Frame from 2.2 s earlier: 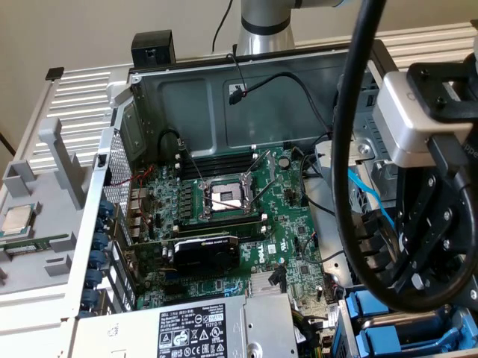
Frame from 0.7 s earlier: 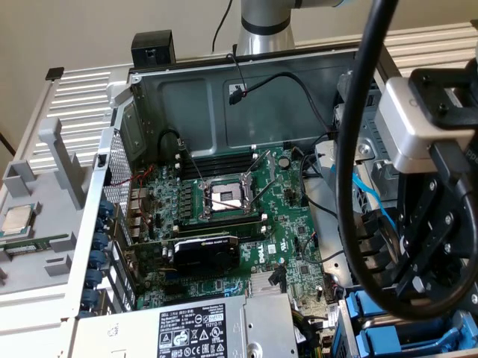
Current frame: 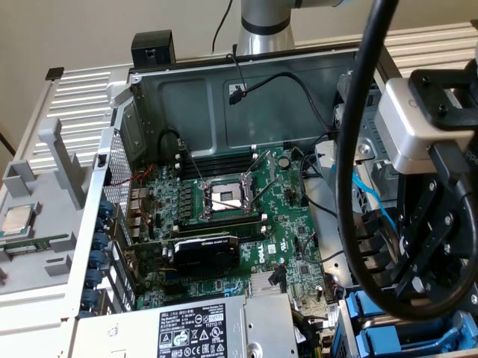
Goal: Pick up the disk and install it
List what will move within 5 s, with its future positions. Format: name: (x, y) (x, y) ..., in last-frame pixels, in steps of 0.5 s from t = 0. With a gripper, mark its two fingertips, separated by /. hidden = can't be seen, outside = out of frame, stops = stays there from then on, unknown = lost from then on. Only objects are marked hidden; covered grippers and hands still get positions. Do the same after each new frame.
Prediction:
black two-finger gripper: (395, 292)/(403, 295) (395, 292)/(403, 295) (394, 291)/(404, 296) (391, 289)/(406, 297) (388, 286)/(409, 298) (394, 268)/(416, 281) (398, 254)/(421, 267) (402, 242)/(426, 256) stops

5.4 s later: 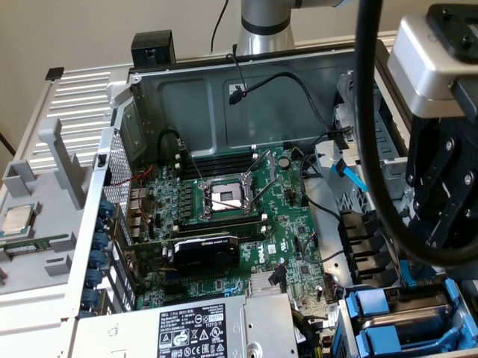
black two-finger gripper: (402, 242)/(426, 256) (409, 247)/(421, 253) (413, 253)/(419, 257) (413, 262)/(420, 266) (412, 269)/(418, 273) (411, 273)/(418, 277) (411, 275)/(418, 279) stops

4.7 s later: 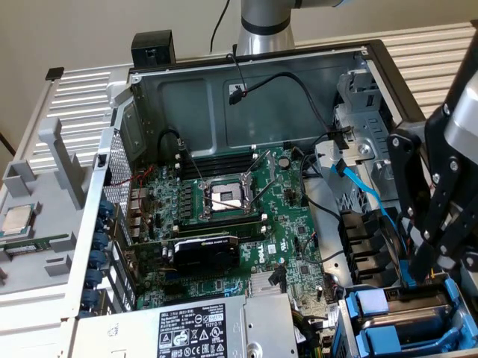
black two-finger gripper: (412, 277)/(420, 281) (412, 277)/(420, 280) (413, 276)/(421, 280) (413, 276)/(422, 280) (414, 273)/(422, 277) (415, 269)/(423, 272) (416, 264)/(424, 268) (417, 260)/(425, 263) (417, 260)/(426, 264) (418, 258)/(426, 261) (416, 250)/(424, 254)

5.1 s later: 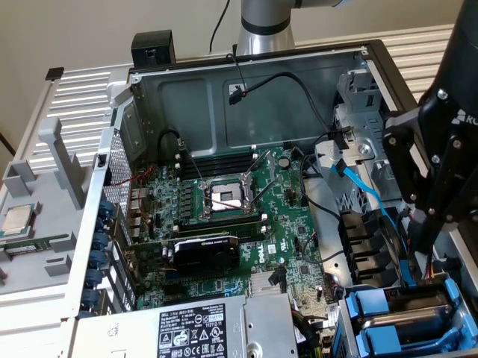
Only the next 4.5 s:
black two-finger gripper: (415, 249)/(423, 253) (415, 247)/(423, 251) (414, 245)/(422, 248) (414, 243)/(422, 247) (415, 244)/(423, 248) (415, 245)/(423, 249) (410, 244)/(418, 248) (406, 241)/(414, 244) (403, 235)/(411, 238) (400, 229)/(408, 232)

